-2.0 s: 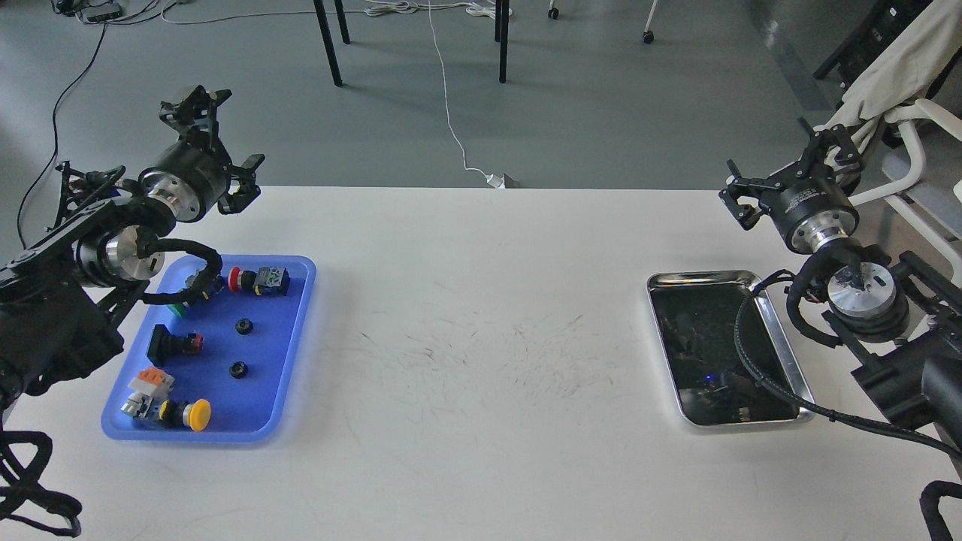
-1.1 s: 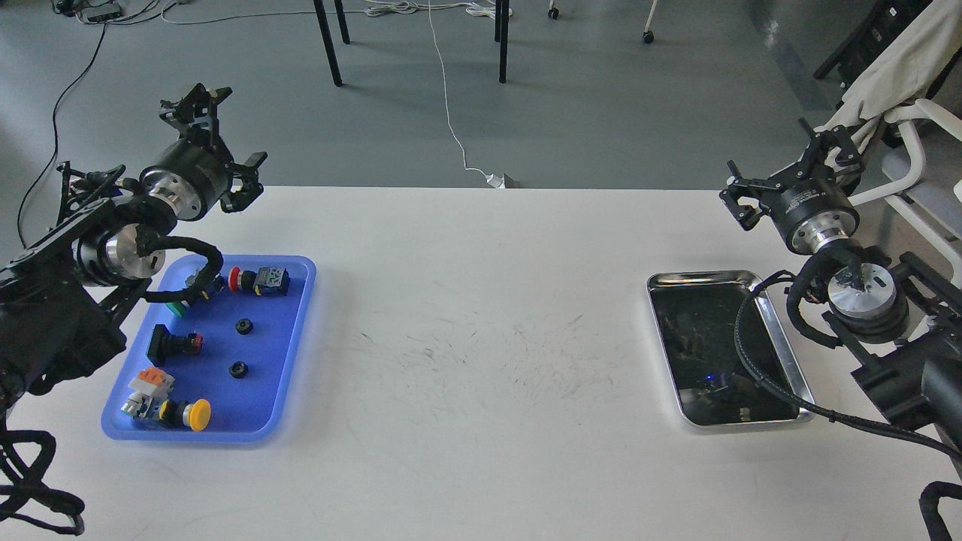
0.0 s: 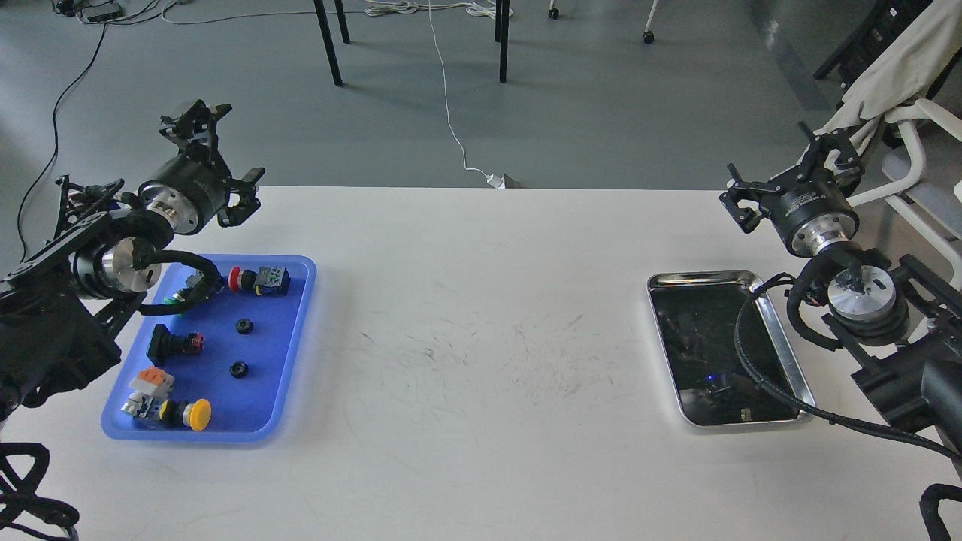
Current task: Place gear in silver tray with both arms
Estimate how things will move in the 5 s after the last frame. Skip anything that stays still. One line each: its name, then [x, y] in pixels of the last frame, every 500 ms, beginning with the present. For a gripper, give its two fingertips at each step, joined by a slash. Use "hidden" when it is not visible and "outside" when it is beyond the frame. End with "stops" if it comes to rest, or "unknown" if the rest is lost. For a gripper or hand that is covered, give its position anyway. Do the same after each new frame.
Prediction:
robot's left gripper: [222, 112]/[256, 168] [221, 121]/[245, 181] [176, 117]/[183, 181] [166, 82]/[166, 141] [228, 120]/[197, 146] [203, 125]/[165, 145] [233, 191]/[183, 174] [211, 214]/[160, 197] [252, 289]/[210, 254] [274, 323]/[239, 287] [274, 333]/[242, 301]
robot's right gripper: [800, 125]/[735, 163] [800, 132]/[735, 169] [796, 135]/[732, 172] [795, 140]/[731, 177] [790, 143]/[727, 180] [790, 147]/[727, 184] [789, 153]/[729, 192] stops

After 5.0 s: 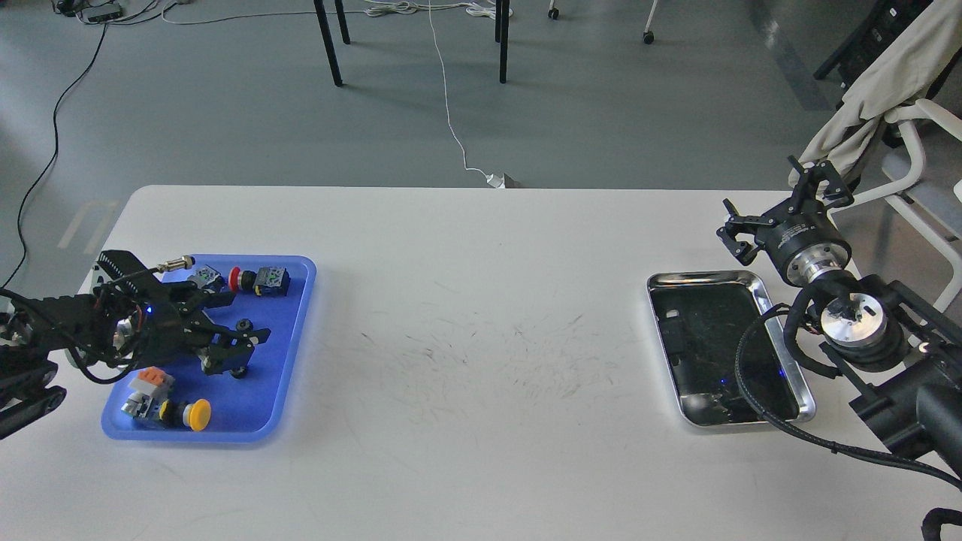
small black gear: [243, 326] [243, 326] [243, 326] [244, 326] [247, 329] [248, 331] [303, 293] [374, 246] [501, 294] [563, 339] [586, 368]
robot's left gripper: [270, 333]/[238, 302] [267, 340]/[238, 311] [264, 337]/[242, 313] [261, 333]/[244, 316] [254, 339]/[245, 330] [251, 342]/[247, 337] [250, 293]/[246, 289] [353, 234]/[349, 231] [519, 301]/[515, 297] [568, 342]/[564, 337] [596, 378]/[592, 373]
robot's right gripper: [790, 159]/[730, 198] [790, 159]/[730, 198] [789, 160]/[730, 199] [790, 160]/[731, 199] [788, 161]/[729, 201] [786, 163]/[728, 202] [787, 168]/[729, 206] [783, 168]/[726, 208] [788, 167]/[731, 207] [812, 158]/[751, 198] [824, 153]/[762, 194]

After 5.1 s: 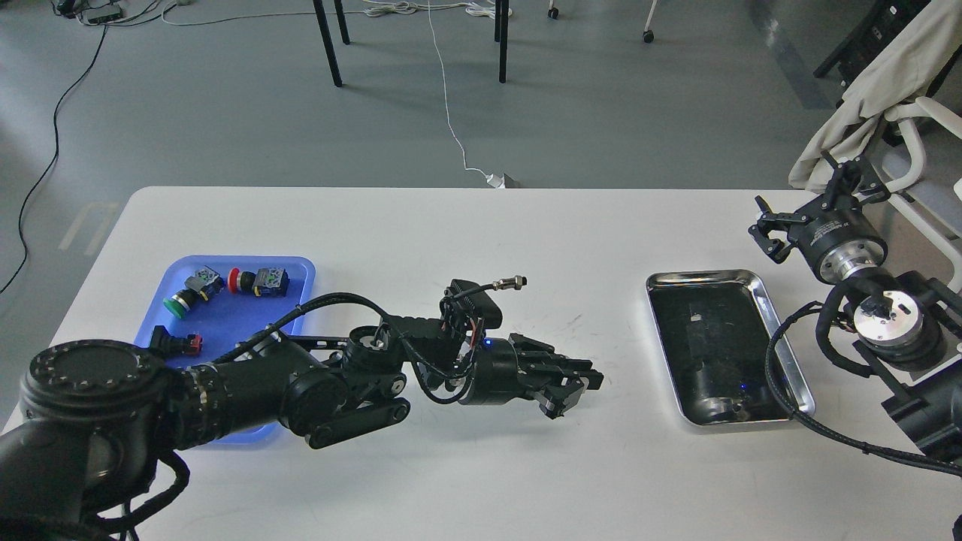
robot's left gripper: [598, 378]/[593, 373] [597, 378]/[586, 368] [603, 380]/[587, 364] [568, 289]/[540, 278] [468, 115]/[433, 129] [336, 11]/[313, 49] outside/[251, 23] outside/[199, 48] [183, 67]/[216, 129] [178, 119]/[209, 179] [173, 110]/[205, 170]
robot's right gripper: [825, 153]/[763, 194] [825, 155]/[763, 196] [822, 156]/[761, 197] [827, 156]/[767, 198] [832, 164]/[780, 214] [818, 201]/[792, 263] [794, 191]/[786, 256] [802, 167]/[794, 234] [798, 178]/[820, 232] [733, 176]/[770, 216] [677, 239]/[728, 254]

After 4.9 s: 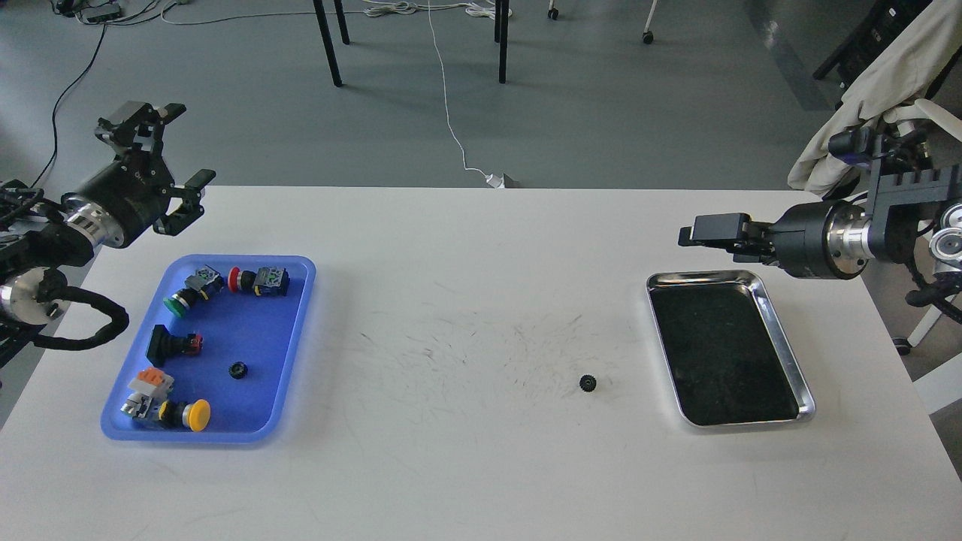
robot's left gripper: [173, 110]/[205, 170] [157, 102]/[194, 162] [142, 103]/[190, 161] [139, 104]/[187, 162] [136, 103]/[184, 161] [133, 101]/[183, 159] [127, 97]/[178, 155] stops
robot's right gripper: [685, 232]/[736, 249] [628, 241]/[677, 249] [605, 285]/[647, 262] [597, 300]/[637, 274] [570, 366]/[597, 319] [612, 389]/[630, 341] [589, 411]/[601, 363] [596, 403]/[608, 363] [583, 402]/[592, 368] stops

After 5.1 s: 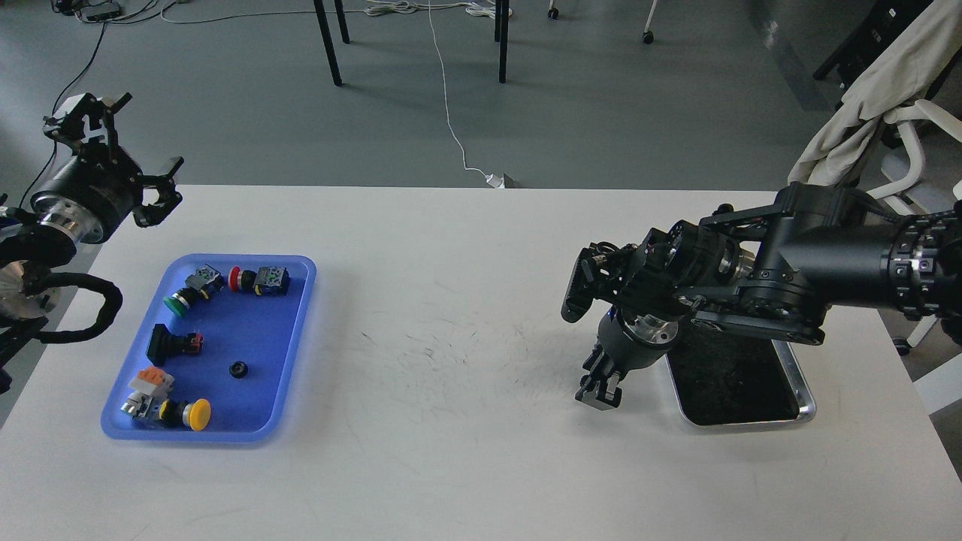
small black gear: [588, 383] [588, 383] [588, 383] [585, 382] [588, 370] [637, 304] [718, 294] [752, 306] [726, 320] [722, 320] [713, 315]
robot's left gripper: [120, 101]/[172, 158] [124, 104]/[175, 160] [117, 101]/[170, 157] [116, 103]/[169, 159] [114, 110]/[167, 166] [120, 119]/[170, 174] [118, 117]/[169, 173] [98, 110]/[153, 166] [83, 99]/[142, 155] [82, 98]/[140, 155] [64, 93]/[125, 151]
robot's right gripper: [585, 400]/[592, 372] [598, 397]/[604, 371] [594, 398]/[599, 378] [591, 398]/[594, 383] [590, 384]/[591, 379] [636, 312]/[638, 308] [735, 296]/[738, 291] [749, 312]/[751, 309] [723, 324]/[726, 321] [723, 321]/[729, 316] [701, 321]/[727, 297]

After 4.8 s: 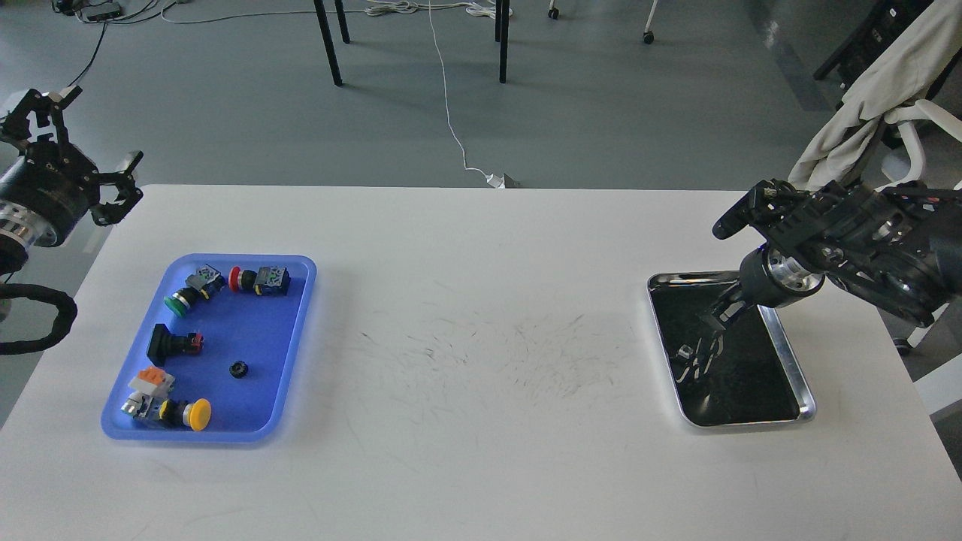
robot's left gripper: [71, 95]/[131, 152] [48, 106]/[106, 165] [12, 97]/[56, 162] [72, 154]/[81, 210] [119, 219]/[94, 257] [94, 157]/[70, 196] [211, 233]/[166, 229] [265, 309]/[226, 273] [261, 357]/[228, 318] [266, 381]/[235, 343] [274, 380]/[245, 345]
robot's right gripper: [705, 321]/[728, 299] [670, 264]/[706, 247] [737, 125]/[762, 154] [802, 106]/[808, 151] [783, 124]/[785, 171] [773, 149]/[778, 193] [773, 152]/[779, 196] [779, 130]/[781, 176] [842, 90]/[823, 149] [899, 71]/[859, 136] [918, 85]/[857, 148]

